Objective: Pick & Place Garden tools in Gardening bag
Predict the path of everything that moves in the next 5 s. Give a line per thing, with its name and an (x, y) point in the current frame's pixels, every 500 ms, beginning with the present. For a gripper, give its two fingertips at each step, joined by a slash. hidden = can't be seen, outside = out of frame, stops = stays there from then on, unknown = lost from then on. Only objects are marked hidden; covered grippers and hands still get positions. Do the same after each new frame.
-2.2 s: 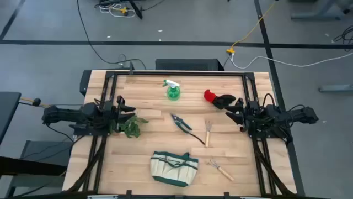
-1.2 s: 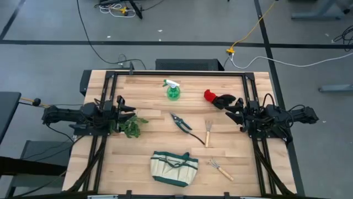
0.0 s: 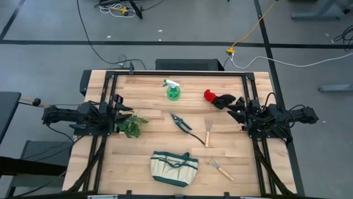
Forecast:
robot's left gripper: (133, 110)/(133, 115) (135, 113)/(133, 118) (159, 125)/(158, 129) (165, 147)/(164, 151) (169, 159)/(167, 164) (172, 161)/(171, 166) (171, 159)/(169, 167) (172, 161)/(170, 169) (172, 161)/(170, 167) (170, 164)/(170, 164) (168, 158)/(168, 158)

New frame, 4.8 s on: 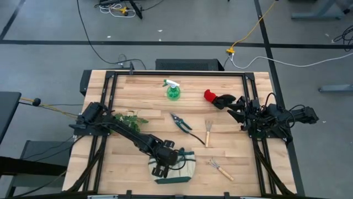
cream and green gardening bag: (173, 166) (173, 155) (173, 140) (172, 136) (172, 147) stops
robot's left gripper: (170, 163)/(170, 163) (171, 150)/(171, 150) (170, 136)/(170, 136) (170, 150)/(170, 150) (171, 162)/(171, 162) (172, 164)/(172, 164) (171, 167)/(171, 167) (170, 169)/(170, 169) stops
robot's right gripper: (227, 111)/(226, 106) (227, 111)/(226, 106) (227, 111)/(226, 106) (227, 111)/(226, 106) (223, 116)/(222, 111) (212, 120)/(212, 115) (200, 125)/(200, 121) (191, 137)/(190, 132) (187, 135)/(186, 130) (183, 137)/(182, 131) (182, 141)/(180, 134)

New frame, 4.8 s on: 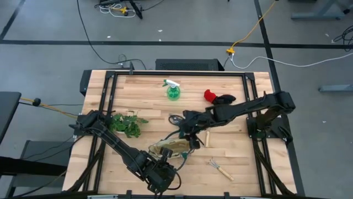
robot's left gripper: (170, 170)/(170, 170) (170, 170)/(170, 170) (170, 170)/(170, 171) (171, 171)/(171, 172) (171, 171)/(171, 172) (172, 164)/(171, 171) (169, 152)/(169, 161) (169, 157)/(168, 162) (166, 164)/(166, 164) (164, 166)/(164, 167) (160, 165)/(160, 165)
robot's right gripper: (180, 139)/(179, 133) (182, 141)/(181, 135) (182, 142)/(181, 135) (182, 140)/(182, 137) (182, 140)/(182, 139) (182, 139)/(182, 139) (182, 139)/(182, 139) (182, 139)/(182, 139) (183, 134)/(183, 134) (183, 130)/(183, 130) (184, 129)/(184, 129)

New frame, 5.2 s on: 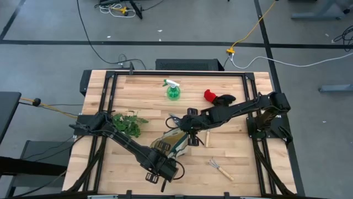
robot's left gripper: (161, 164)/(160, 165) (164, 164)/(163, 166) (169, 162)/(167, 168) (171, 160)/(170, 168) (173, 153)/(172, 162) (168, 131)/(168, 139) (164, 111)/(166, 120) (158, 100)/(162, 107) (162, 91)/(167, 96) (165, 87)/(170, 91) (165, 88)/(170, 92)
robot's right gripper: (184, 129)/(184, 129) (182, 133)/(182, 131) (182, 136)/(182, 130) (182, 137)/(181, 128) (181, 136)/(180, 127) (182, 131)/(182, 122) (187, 130)/(187, 121) (192, 126)/(192, 117) (193, 123)/(194, 114) (192, 118)/(194, 109) (188, 108)/(190, 100)

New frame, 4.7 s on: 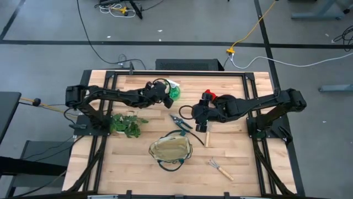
green spray bottle: (173, 91) (173, 91) (173, 91) (173, 91) (174, 91) (175, 91) (177, 91) (180, 92) (181, 92) (182, 92) (184, 97)
robot's right gripper: (192, 115)/(194, 106) (185, 102)/(188, 94) (182, 91)/(186, 84) (180, 87)/(184, 81) (181, 83)/(186, 77) (178, 88)/(183, 82) (173, 91)/(177, 85) (173, 93)/(177, 86) (174, 91)/(176, 88) (175, 92)/(177, 88) (179, 88)/(181, 85)

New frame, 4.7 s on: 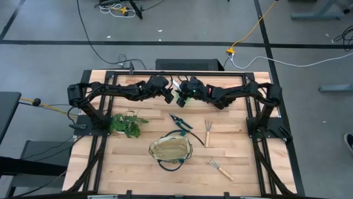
green spray bottle: (183, 91) (184, 100) (186, 109) (186, 122) (183, 138) (180, 146) stops
robot's right gripper: (176, 90)/(178, 87) (181, 88)/(183, 84) (183, 99)/(185, 95) (181, 121)/(182, 117) (180, 140)/(180, 135) (175, 147)/(175, 141) (173, 148)/(172, 143) (172, 146)/(172, 141) (172, 148)/(172, 143) stops

